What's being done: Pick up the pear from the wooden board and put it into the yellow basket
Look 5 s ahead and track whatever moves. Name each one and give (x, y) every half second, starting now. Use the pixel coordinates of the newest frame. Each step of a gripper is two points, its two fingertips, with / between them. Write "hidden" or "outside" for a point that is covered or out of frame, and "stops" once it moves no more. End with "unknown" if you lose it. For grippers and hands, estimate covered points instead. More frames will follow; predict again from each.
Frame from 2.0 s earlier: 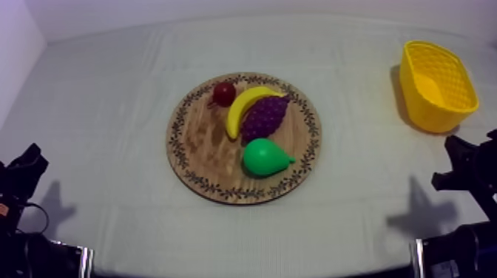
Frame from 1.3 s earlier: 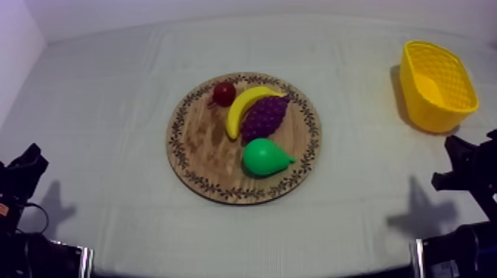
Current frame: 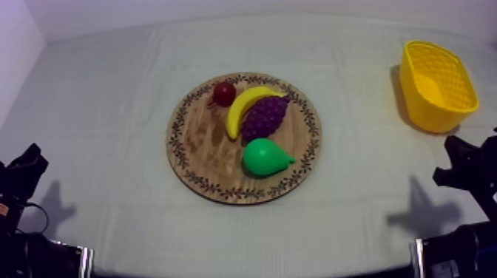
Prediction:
robot's right gripper: (449, 143)/(449, 143) (446, 145)/(446, 145) (441, 149)/(442, 149) (442, 125)/(442, 125) (418, 63)/(419, 63) (364, 61)/(370, 51) (352, 100)/(361, 66) (324, 116)/(340, 77) (291, 152)/(305, 112) (277, 164)/(290, 126) (268, 171)/(280, 134)

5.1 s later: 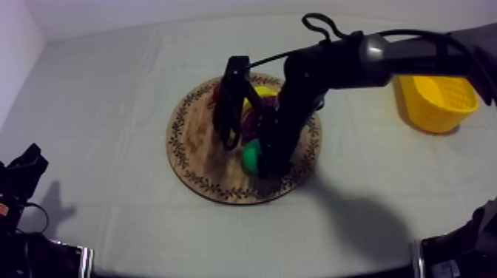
green toy pear: (266, 158) (268, 154) (316, 76) (440, 37) (443, 89) (421, 84) (428, 85) stops
robot's right gripper: (267, 171)/(279, 135) (270, 168)/(280, 135) (307, 103)/(327, 75) (419, 35)/(450, 34) (440, 64)/(476, 71) (447, 55)/(476, 60) (456, 56)/(460, 56) (458, 78)/(458, 78) (452, 118)/(453, 118) (448, 141)/(455, 140) (443, 146)/(451, 144)

